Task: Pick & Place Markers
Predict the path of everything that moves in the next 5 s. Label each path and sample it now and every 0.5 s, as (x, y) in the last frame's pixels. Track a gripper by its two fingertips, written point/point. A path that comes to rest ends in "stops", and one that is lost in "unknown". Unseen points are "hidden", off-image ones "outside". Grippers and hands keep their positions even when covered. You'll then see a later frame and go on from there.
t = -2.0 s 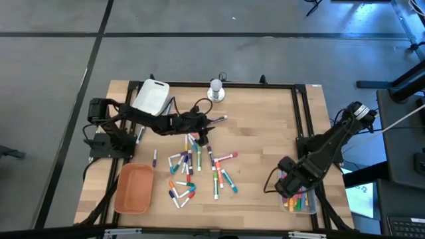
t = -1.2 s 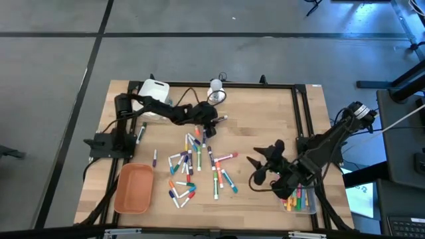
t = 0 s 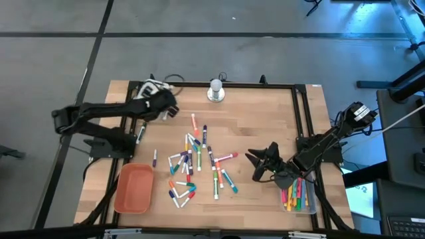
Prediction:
teal marker: (167, 110) (167, 110) (167, 110) hidden hidden hidden hidden hidden hidden (145, 100) (145, 100)
robot's left gripper: (164, 94)/(166, 96) (154, 94)/(158, 97) (168, 97)/(173, 100) (169, 107)/(173, 110) (169, 110)/(172, 112) (178, 103)/(180, 106) (155, 90)/(157, 92) (147, 94)/(151, 98) (150, 102)/(155, 106) (143, 124)/(147, 128) (144, 126)/(149, 130)

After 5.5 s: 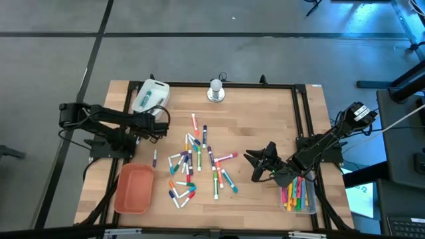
dark green marker: (141, 133) hidden hidden hidden hidden (150, 100) stops
coral marker: (196, 124) (196, 124) (196, 124) (196, 124) (196, 124) (196, 124) hidden hidden (197, 123) (194, 115) (179, 100)
robot's left gripper: (139, 129)/(144, 132) (145, 132)/(146, 133) (163, 126)/(165, 128) (153, 94)/(155, 96) (168, 92)/(174, 95) (192, 117)/(196, 122) (195, 122)/(193, 127) (196, 119)/(193, 124) (196, 121)/(193, 126) (191, 118)/(191, 120) (167, 91)/(168, 93)

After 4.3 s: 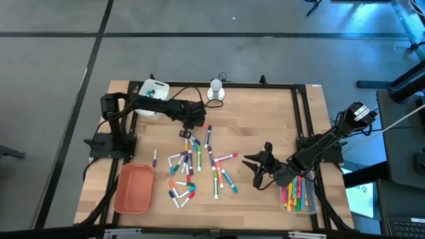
coral marker: (199, 120) (188, 106) (165, 91) hidden hidden (157, 106) hidden (157, 106) stops
robot's left gripper: (194, 122)/(193, 124) (181, 103)/(181, 105) (149, 90)/(151, 92) (143, 98)/(145, 100) (142, 97)/(146, 101) (166, 100)/(170, 103) (199, 114)/(201, 119) (204, 130)/(207, 133) (195, 128)/(197, 130) (192, 115)/(194, 118) (170, 87)/(172, 89)

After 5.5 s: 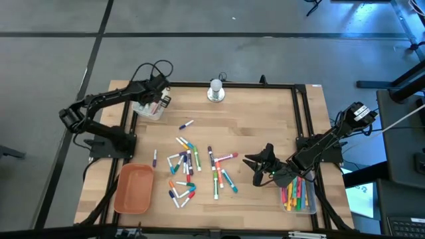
green marker: (197, 159) (197, 159) (197, 159) (198, 158) (201, 157) hidden hidden hidden hidden (153, 106) hidden
purple marker: (211, 158) (211, 158) (211, 158) (212, 158) (212, 158) (216, 156) (221, 154) (226, 152) stops
pink marker: (226, 157) (226, 157) (226, 157) (226, 157) (226, 157) (230, 156) (236, 155) (242, 153) stops
turquoise marker: (229, 181) (229, 181) (229, 181) (229, 181) (229, 181) (235, 179) (243, 178) (251, 176) stops
robot's left gripper: (153, 92)/(156, 94) (163, 103)/(165, 105) (191, 136)/(190, 141) (204, 155)/(199, 163) (203, 155)/(200, 160) (212, 150)/(211, 153) (195, 113)/(196, 116) (164, 89)/(166, 91) (152, 95)/(155, 97) (161, 97)/(166, 102) (195, 129)/(196, 134)

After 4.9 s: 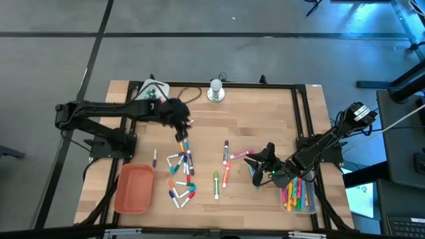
dark purple marker: (190, 162) (190, 162) (193, 164) (195, 163) hidden hidden (159, 101) stops
robot's left gripper: (191, 123)/(193, 128) (197, 143)/(196, 150) (194, 161)/(191, 165) (193, 158)/(191, 163) (192, 125)/(193, 128) (158, 91)/(161, 93) (169, 97)/(173, 100) (218, 136)/(220, 139) (228, 149)/(227, 154) (232, 153)/(226, 159) (227, 153)/(222, 158)

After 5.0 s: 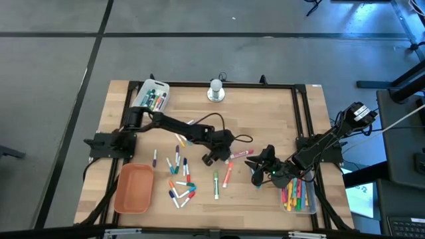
purple marker: (226, 152) hidden hidden hidden hidden (156, 100) (156, 100) (156, 100) (156, 100) (156, 100) hidden
pink marker: (242, 154) (242, 154) (242, 154) (242, 154) (243, 152) (243, 154) (243, 152) (241, 151) (232, 147) (191, 129) (161, 110)
robot's left gripper: (227, 153)/(222, 158) (222, 152)/(221, 154) (211, 128)/(210, 131) (163, 93)/(165, 95) (157, 93)/(162, 97) (210, 119)/(212, 124) (238, 143)/(239, 149) (237, 150)/(238, 155) (229, 146)/(230, 149) (185, 120)/(186, 123) (152, 99)/(155, 101)

